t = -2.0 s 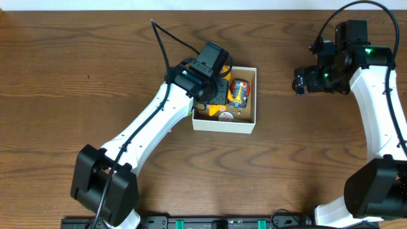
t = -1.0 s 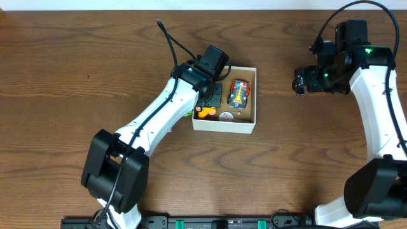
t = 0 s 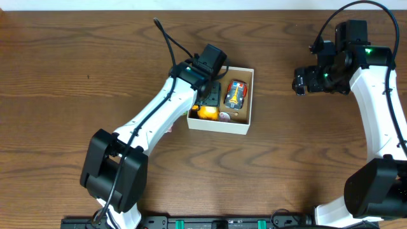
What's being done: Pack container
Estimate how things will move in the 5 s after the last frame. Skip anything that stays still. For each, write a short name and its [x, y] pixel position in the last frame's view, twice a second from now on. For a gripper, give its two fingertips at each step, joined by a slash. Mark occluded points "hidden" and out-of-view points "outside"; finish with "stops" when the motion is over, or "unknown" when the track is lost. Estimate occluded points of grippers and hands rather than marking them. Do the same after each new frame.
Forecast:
pink and white toy duck: [155, 127] [155, 127] [155, 127] [155, 127] [156, 126] [156, 124] [155, 122] [155, 92] [186, 86] [208, 104] [223, 113]
robot's left gripper: [192, 95]/[213, 97] [160, 81]/[183, 82] [123, 111]/[146, 109] [135, 130]/[158, 134] [143, 127]/[161, 132] [152, 129]/[152, 129] [149, 117]/[150, 118] [146, 94]/[147, 94] [188, 98]/[189, 98] [199, 109]/[200, 109] [214, 115]/[215, 116]

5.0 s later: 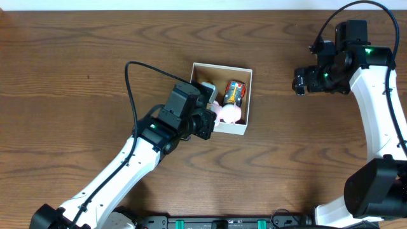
robot's left gripper: [214, 115]/[215, 116] [210, 113]/[211, 113] [210, 112]/[211, 113] [211, 109]/[213, 110] [216, 101]/[217, 101] [223, 95]/[224, 95] [222, 97]/[222, 98] [219, 98]/[219, 99] [216, 87]/[217, 87] [167, 75]/[167, 75] [137, 75]/[157, 76]

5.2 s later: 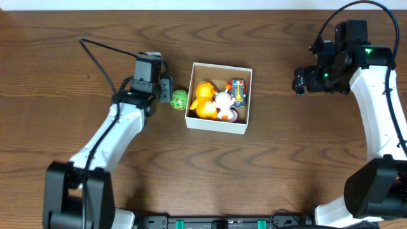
green patterned ball: [179, 100] [179, 100] [179, 100] [178, 100] [178, 99] [181, 99] [184, 95] [184, 86] [147, 84] [57, 91] [0, 104]
robot's left gripper: [146, 83]/[167, 84] [157, 88]/[178, 90] [163, 95]/[181, 97] [173, 94]/[174, 95] [165, 92]/[181, 93] [168, 93]/[185, 94] [180, 94]/[181, 94] [175, 90]/[176, 90] [189, 64]/[190, 64] [161, 67]/[193, 72] [156, 72]/[189, 77]

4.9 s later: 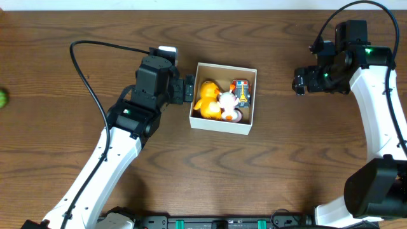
green patterned ball: [0, 99] [1, 117] [6, 128] hidden hidden [16, 114] [6, 125] hidden hidden hidden hidden
robot's left gripper: [157, 72]/[190, 77] [107, 90]/[138, 76] [39, 137]/[52, 105] [37, 120]/[52, 92] [39, 118]/[55, 96] [44, 114]/[57, 98] [22, 126]/[35, 105] outside/[9, 107] [4, 133]/[16, 111] [8, 142]/[21, 121] [13, 146]/[18, 138]

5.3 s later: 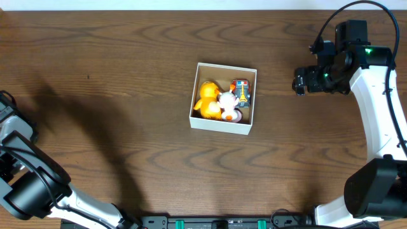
green patterned ball: hidden hidden [115, 33] [203, 60] [221, 65] [224, 69] [223, 73] [221, 75] [226, 77] stops
robot's left gripper: [13, 142]/[15, 140] [4, 83]/[5, 81] [123, 30]/[125, 29] [202, 56]/[204, 56] [223, 61]/[225, 62] [222, 57]/[224, 58] [221, 69]/[223, 69] [220, 73]/[222, 74] [214, 71]/[236, 82] [226, 70]/[226, 71] [225, 70]/[226, 71]

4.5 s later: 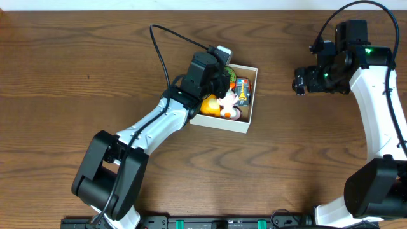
robot's left gripper: [226, 70]/[226, 71] [225, 70]/[226, 71] [223, 73]/[224, 74] [223, 74]/[223, 74] [183, 42]/[187, 43] [98, 54]/[135, 48] stops
robot's right gripper: [293, 86]/[324, 84] [293, 86]/[324, 84] [293, 86]/[324, 84] [293, 86]/[324, 84] [293, 86]/[324, 84] [293, 86]/[324, 84] [293, 86]/[324, 84] [293, 86]/[325, 84] [308, 78]/[347, 72] [336, 134]/[395, 119] [336, 186]/[394, 174]

